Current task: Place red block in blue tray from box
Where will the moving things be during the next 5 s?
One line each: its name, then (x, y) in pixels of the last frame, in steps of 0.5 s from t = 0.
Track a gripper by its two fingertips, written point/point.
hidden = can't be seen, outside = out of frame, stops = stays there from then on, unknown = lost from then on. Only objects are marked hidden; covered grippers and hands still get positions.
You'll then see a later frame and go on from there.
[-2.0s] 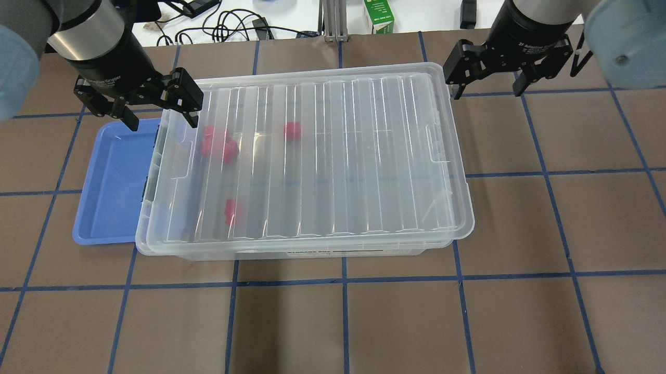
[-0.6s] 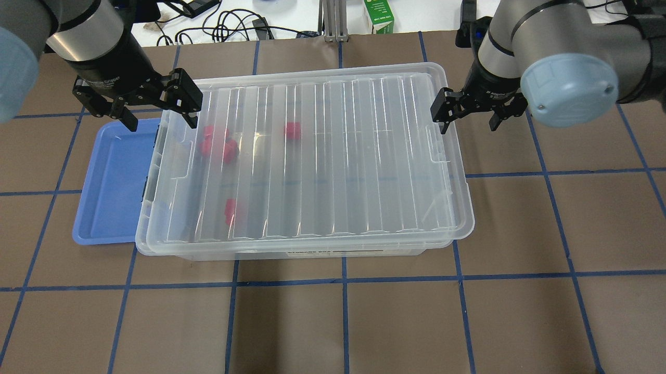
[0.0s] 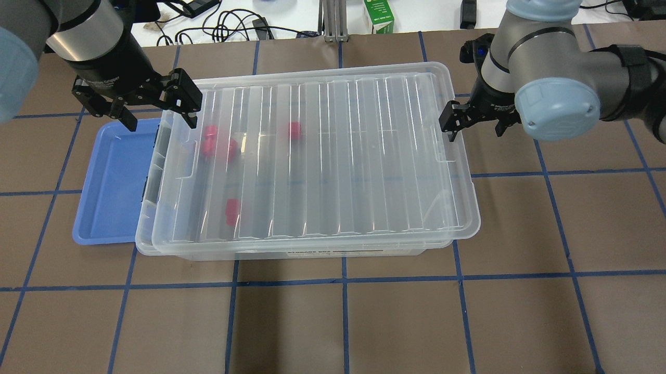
clear plastic lid: (314, 155) (350, 153) (385, 152) (406, 151) (409, 151) stops
robot's left gripper: (132, 122)/(188, 119) (131, 122)/(187, 119) (131, 122)/(187, 119) (131, 122)/(187, 119) (131, 121)/(187, 119) (139, 120)/(193, 118) (171, 146)/(216, 146) (185, 175)/(227, 175) (194, 190)/(234, 189) (200, 195)/(239, 193) (204, 200)/(242, 197)
robot's right gripper: (453, 138)/(496, 134) (490, 136)/(535, 129) (529, 130)/(576, 124) (550, 130)/(598, 124) (551, 122)/(600, 117) (531, 80)/(586, 76) (476, 82)/(532, 78) (464, 92)/(520, 90) stops

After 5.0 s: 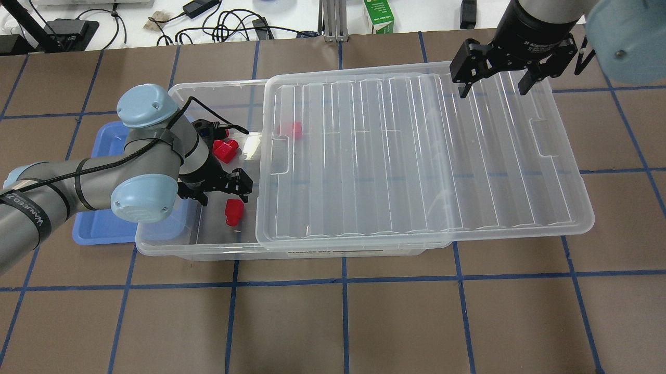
clear plastic lid: (414, 151) (414, 151) (414, 151) (414, 151) (414, 151) (414, 151) (414, 151) (414, 151) (414, 151) (414, 151) (394, 151)
red block: (234, 212) (234, 212) (234, 212) (229, 199) (220, 181) (182, 151) (120, 152) (125, 162) (129, 172) (133, 182) (133, 182)
robot's left gripper: (204, 200)/(242, 197) (206, 205)/(242, 201) (210, 209)/(245, 205) (224, 209)/(237, 208) (211, 178)/(225, 177) (174, 142)/(190, 140) (109, 146)/(124, 145) (109, 168)/(122, 167) (112, 176)/(126, 176) (82, 155)/(118, 153) (91, 121)/(135, 116)
robot's right gripper: (463, 93)/(518, 91) (463, 93)/(518, 91) (463, 93)/(519, 91) (463, 93)/(518, 91) (464, 93)/(519, 91) (464, 93)/(519, 91) (464, 93)/(519, 91) (506, 86)/(560, 82) (598, 117)/(647, 112) (583, 144)/(628, 141) (548, 144)/(592, 143)

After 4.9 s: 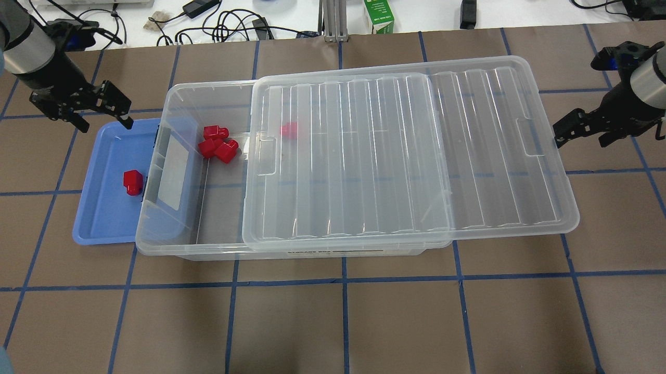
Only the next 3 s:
clear plastic lid: (401, 151) (364, 152) (336, 155) (314, 157) stops
robot's left gripper: (84, 125)/(126, 121) (125, 115)/(172, 110) (161, 115)/(212, 115) (149, 109)/(201, 104) (134, 112)/(188, 107) (125, 113)/(182, 109) (128, 115)/(184, 111)
robot's right gripper: (555, 144)/(598, 143) (519, 142)/(562, 143) (480, 144)/(523, 144) (466, 147)/(509, 145) (461, 125)/(508, 121) (446, 103)/(501, 97) (443, 103)/(499, 97)

